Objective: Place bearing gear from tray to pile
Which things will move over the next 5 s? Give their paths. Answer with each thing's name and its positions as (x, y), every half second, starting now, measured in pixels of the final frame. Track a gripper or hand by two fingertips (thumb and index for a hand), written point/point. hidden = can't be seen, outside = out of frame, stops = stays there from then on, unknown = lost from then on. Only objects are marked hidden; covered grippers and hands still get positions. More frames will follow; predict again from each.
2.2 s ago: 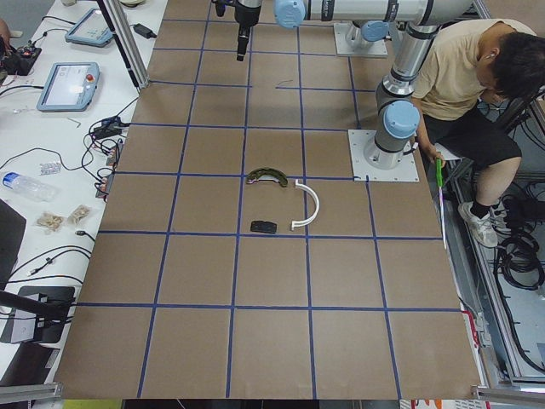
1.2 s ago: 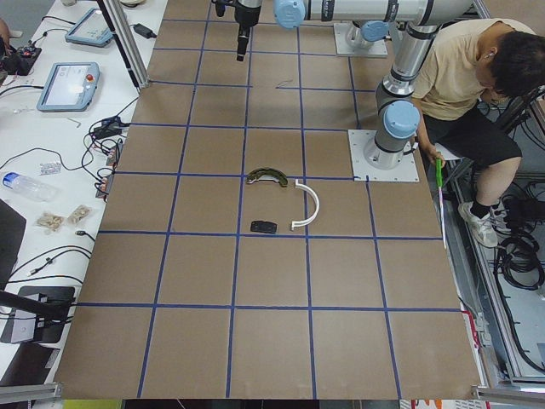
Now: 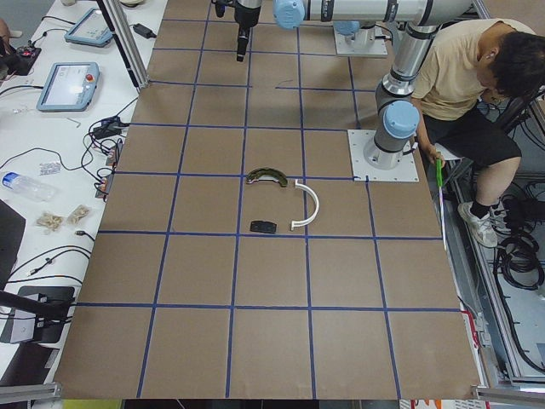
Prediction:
small black bearing gear: hidden hidden hidden hidden hidden hidden hidden hidden hidden (242, 74) (255, 93)
hand on the right: outside outside outside outside outside outside outside (461, 130)/(462, 135) (458, 136)/(459, 141) (453, 147)/(454, 151) (457, 154)/(459, 158)
robot's right gripper: outside outside outside outside outside outside outside (233, 10)/(233, 8) (233, 46)/(234, 44) (248, 82)/(250, 79) (255, 93)/(260, 86)

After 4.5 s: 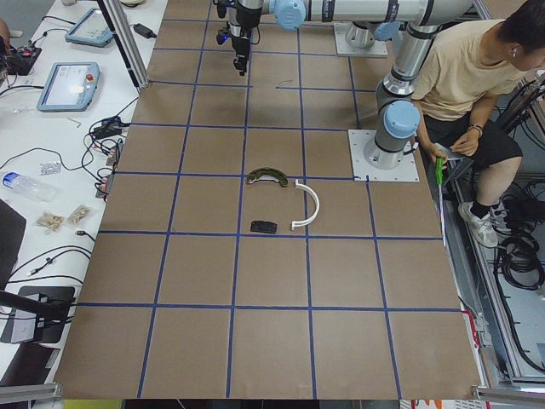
small black bearing gear: (242, 74) (257, 95) stops
hand on the left: (445, 159)/(440, 165) (446, 153)/(440, 161) (435, 131)/(430, 139) (431, 127)/(426, 135) (430, 129)/(424, 136) (438, 128)/(432, 135) (464, 120)/(458, 128) (490, 113)/(484, 121) (512, 106)/(506, 115) (525, 103)/(520, 113) (537, 100)/(534, 110)
hand on the right: (452, 147)/(454, 152) (458, 154)/(459, 159) (460, 150)/(459, 156) (459, 148)/(458, 153) (457, 146)/(457, 151) (457, 141)/(458, 146) (463, 127)/(464, 133) (469, 114)/(471, 119) (473, 104)/(475, 110) outside outside
robot's right gripper: (250, 85)/(252, 82) (254, 91)/(258, 84) (236, 37)/(239, 26) outside outside outside outside outside stops

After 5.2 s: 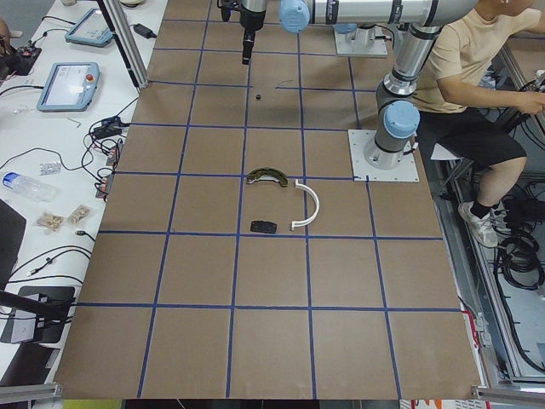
small black bearing gear: hidden hidden hidden hidden hidden hidden (261, 71) (265, 78) (269, 85) (272, 90) (272, 90)
hand on the left: (543, 99)/(540, 109) (516, 107)/(510, 114) (512, 107)/(505, 115) (509, 109)/(502, 117) (506, 110)/(500, 118) (505, 109)/(498, 118) (503, 109)/(497, 118) (502, 109)/(497, 118) (501, 110)/(496, 118) (505, 109)/(500, 117) (528, 105)/(524, 113)
robot's right gripper: outside outside outside outside (245, 14)/(243, 11) (249, 48)/(249, 45) (266, 77)/(266, 74) (273, 87)/(274, 84) (258, 76)/(260, 67) (249, 25)/(249, 14) outside

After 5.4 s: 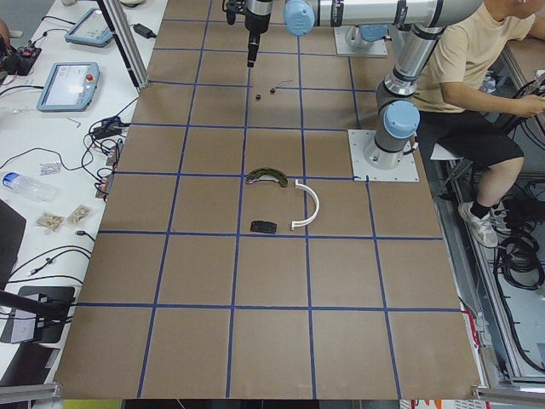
hand on the left: (543, 101)/(541, 110) outside outside outside (541, 96)/(536, 106) (539, 95)/(534, 105) (535, 94)/(532, 103) (532, 93)/(531, 102) (533, 92)/(532, 101) (538, 91)/(535, 100) (542, 90)/(538, 100)
robot's left gripper: (250, 67)/(252, 51) (251, 69)/(252, 53) (254, 71)/(253, 55) (259, 81)/(256, 66) (256, 90)/(252, 76) (258, 96)/(254, 83) (258, 98)/(256, 84) (259, 101)/(257, 87) (258, 100)/(257, 90) stops

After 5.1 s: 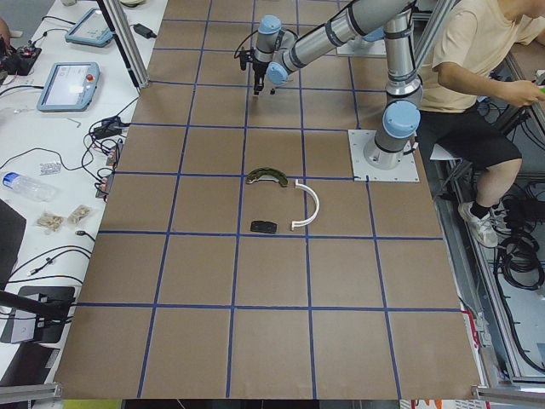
small black bearing gear: (256, 93) (256, 93) (255, 94) (258, 112) (264, 147) (270, 181) (275, 190) (278, 195) stops
robot's left gripper: (256, 95)/(256, 92) (250, 83)/(250, 80) (253, 86)/(253, 83) (261, 112)/(262, 108) (265, 156)/(267, 150) (268, 181)/(271, 176) (273, 188)/(275, 183) (270, 191)/(277, 172) (274, 168)/(279, 147) (278, 120)/(277, 103) (275, 104)/(270, 89)

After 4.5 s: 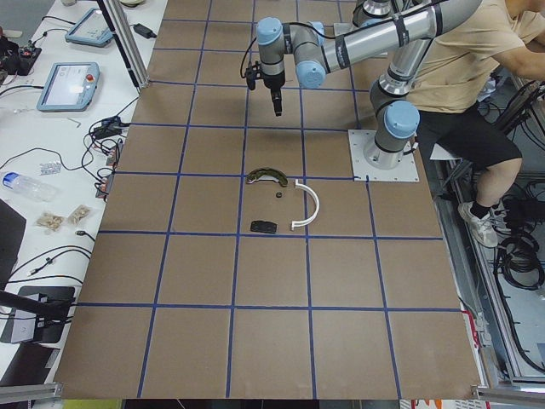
small black bearing gear: hidden hidden hidden hidden (272, 95) (269, 94) (267, 93) (271, 127) (278, 177) (274, 185) (270, 192)
robot's left gripper: (278, 117)/(276, 100) (275, 103)/(270, 89) (276, 101)/(270, 87) (275, 101)/(270, 88) (273, 98)/(271, 93) (265, 89)/(264, 85) (266, 94)/(267, 90) (271, 133)/(272, 128) (278, 178)/(280, 173) (274, 185)/(276, 180) (268, 193)/(270, 188)

